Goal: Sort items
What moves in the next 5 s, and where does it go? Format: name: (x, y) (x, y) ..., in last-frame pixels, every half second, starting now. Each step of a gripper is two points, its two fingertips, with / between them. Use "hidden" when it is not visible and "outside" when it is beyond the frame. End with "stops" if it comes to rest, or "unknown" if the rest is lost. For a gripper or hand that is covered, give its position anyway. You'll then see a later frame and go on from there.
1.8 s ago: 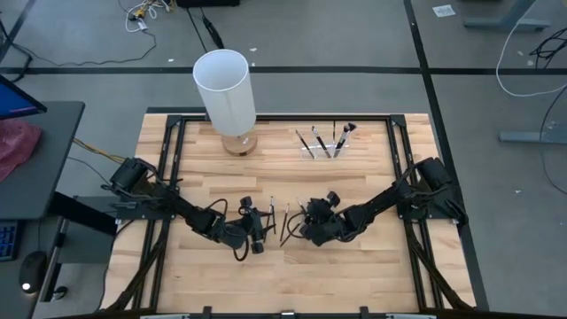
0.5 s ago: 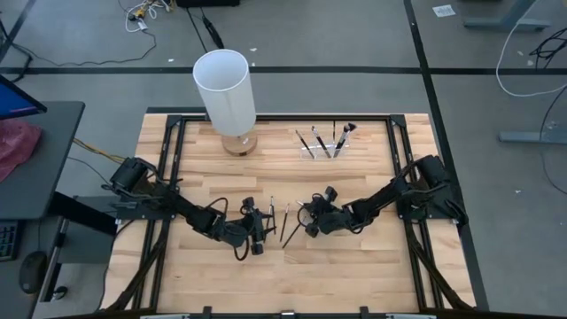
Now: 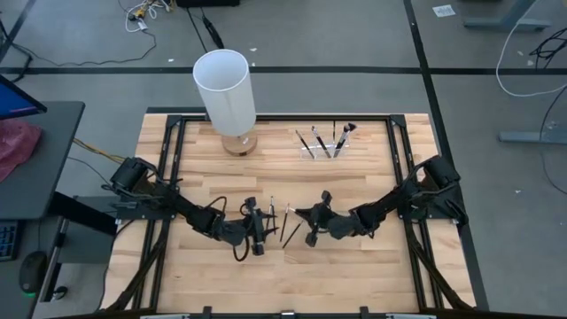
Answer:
small black makeup brush: (304, 215) (291, 237) (287, 241) (286, 234) (285, 227) (287, 221) (292, 216) (302, 190) (312, 147) (316, 135) (314, 136)
robot's left gripper: (278, 217)/(279, 227) (286, 228)/(286, 239) (287, 232)/(286, 242) (286, 238)/(286, 239) (286, 230)/(286, 231) (288, 217)/(288, 218) (288, 217)/(288, 218) (284, 215)/(285, 226) stops
robot's right gripper: (295, 212)/(295, 212) (288, 238)/(288, 237) (289, 239)/(289, 238) (289, 239)/(289, 238) (302, 228)/(304, 218) (291, 224)/(294, 214) (288, 218)/(289, 217) (301, 193)/(301, 192) (306, 137)/(306, 137) (314, 128)/(314, 128) (308, 129)/(309, 129)

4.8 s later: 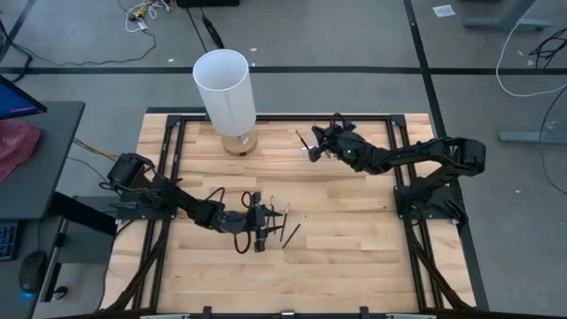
small black makeup brush: (316, 135) (310, 139) (306, 143) stops
thin black makeup brush: (268, 224) (268, 224) (268, 224) (268, 224) (268, 224) (268, 224) (268, 224) (267, 223) (263, 220) (261, 219) (258, 214)
robot's left gripper: (283, 215)/(284, 226) (284, 212)/(285, 223) (283, 213)/(285, 223) (283, 213)/(285, 223) (283, 213)/(285, 223) (283, 213)/(284, 223) (266, 210)/(270, 218) (267, 211)/(271, 219) (263, 213)/(266, 219) (260, 211)/(262, 217) (258, 203)/(261, 209)
robot's right gripper: (313, 129)/(313, 129) (301, 133)/(301, 132) (302, 141)/(303, 140) (302, 142)/(304, 139) (296, 149)/(299, 145) (294, 224)/(296, 218) (295, 229)/(301, 215) stops

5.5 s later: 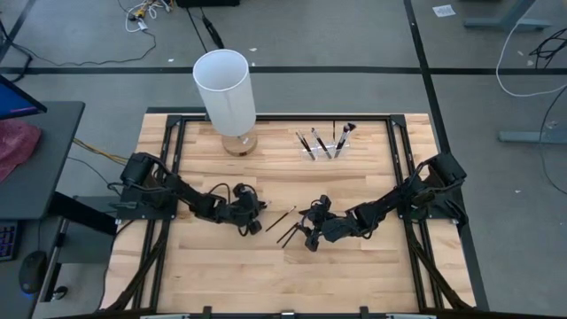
thin black makeup brush: (257, 211) (256, 211) (254, 211) (263, 208) (276, 197) (281, 188) (276, 182) (274, 179) (274, 178) (275, 205) (275, 208)
robot's left gripper: (259, 201)/(260, 204) (261, 205)/(261, 205) (262, 205)/(262, 206) (271, 204)/(271, 205) (282, 213)/(282, 213) (277, 202)/(277, 203) (267, 175)/(272, 184) (267, 180)/(270, 184) (269, 188)/(269, 189) (271, 207)/(271, 208) (272, 209)/(272, 210)
robot's right gripper: (294, 226)/(299, 214) (296, 235)/(299, 221) (296, 235)/(299, 221) (296, 233)/(299, 220) (282, 228)/(286, 215) (290, 228)/(294, 214) (293, 228)/(297, 214) (293, 228)/(297, 214) (295, 232)/(298, 217) (293, 221)/(297, 207) (291, 216)/(294, 203)

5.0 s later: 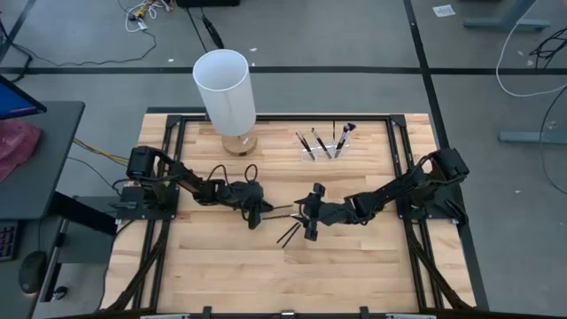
thin black makeup brush: (275, 208) (281, 212) (287, 213) (290, 213) (291, 211) (286, 218) (283, 222) (284, 219) (282, 207) stops
robot's left gripper: (272, 209)/(272, 210) (276, 213)/(276, 213) (278, 214)/(278, 215) (280, 212)/(280, 214) (277, 197)/(275, 206) (284, 213)/(282, 224) (288, 223)/(287, 229) (289, 218)/(289, 219) (288, 208)/(288, 209) stops
robot's right gripper: (291, 216)/(294, 203) (292, 217)/(294, 204) (289, 217)/(290, 211) (289, 215)/(289, 215) (301, 214)/(301, 214) (291, 223)/(291, 222) (289, 224)/(289, 224) (290, 219)/(291, 215) (294, 215)/(297, 202) (278, 216)/(280, 205) (279, 208)/(279, 207)

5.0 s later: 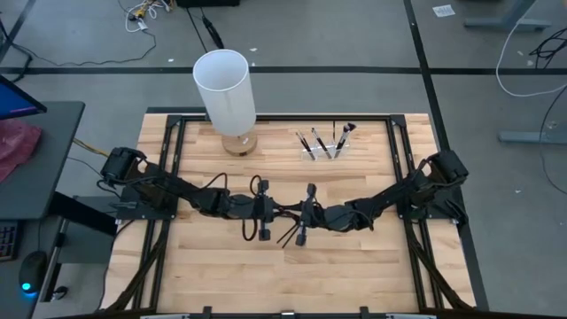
thin black makeup brush: (286, 208) (306, 187) (317, 155) (323, 137) (323, 141) (323, 144) stops
robot's left gripper: (289, 211)/(289, 213) (278, 198)/(279, 210) (270, 197)/(272, 208) (270, 201)/(271, 212) (270, 200)/(272, 211) (270, 200)/(272, 211) (270, 201)/(272, 211) (268, 218)/(266, 229) (269, 216)/(268, 226) (280, 213)/(279, 223) (284, 210)/(283, 216)
robot's right gripper: (279, 208)/(279, 207) (302, 184)/(302, 183) (310, 138)/(310, 138) (323, 129)/(324, 129) (316, 138)/(316, 138) (315, 141)/(318, 138) (313, 138)/(319, 132) (306, 226)/(306, 218) (305, 251)/(304, 245) (319, 259)/(318, 253) (322, 259)/(321, 252)

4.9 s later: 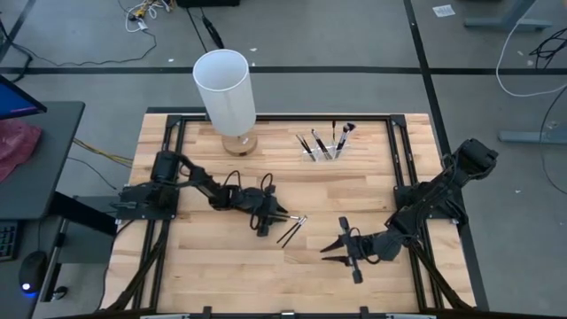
black brush with silver ferrule: (282, 215) (282, 214) (284, 216) (287, 218) (289, 221) (302, 209) (316, 192) (331, 176) (327, 161) (318, 146) (313, 145)
robot's left gripper: (285, 210)/(284, 218) (282, 211)/(282, 212) (285, 207)/(285, 208) (291, 214)/(291, 215) (294, 221)/(294, 222) (294, 221)/(294, 223) (294, 217)/(292, 225) (285, 205)/(285, 215) stops
robot's right gripper: (322, 259)/(321, 252) (322, 259)/(321, 253) (321, 247)/(321, 241) (310, 226)/(313, 217) (295, 225)/(297, 217) (295, 225)/(295, 224) (303, 221)/(303, 221) (329, 182)/(329, 182) (319, 142)/(319, 142) (315, 143)/(315, 142) (313, 147)/(314, 146)

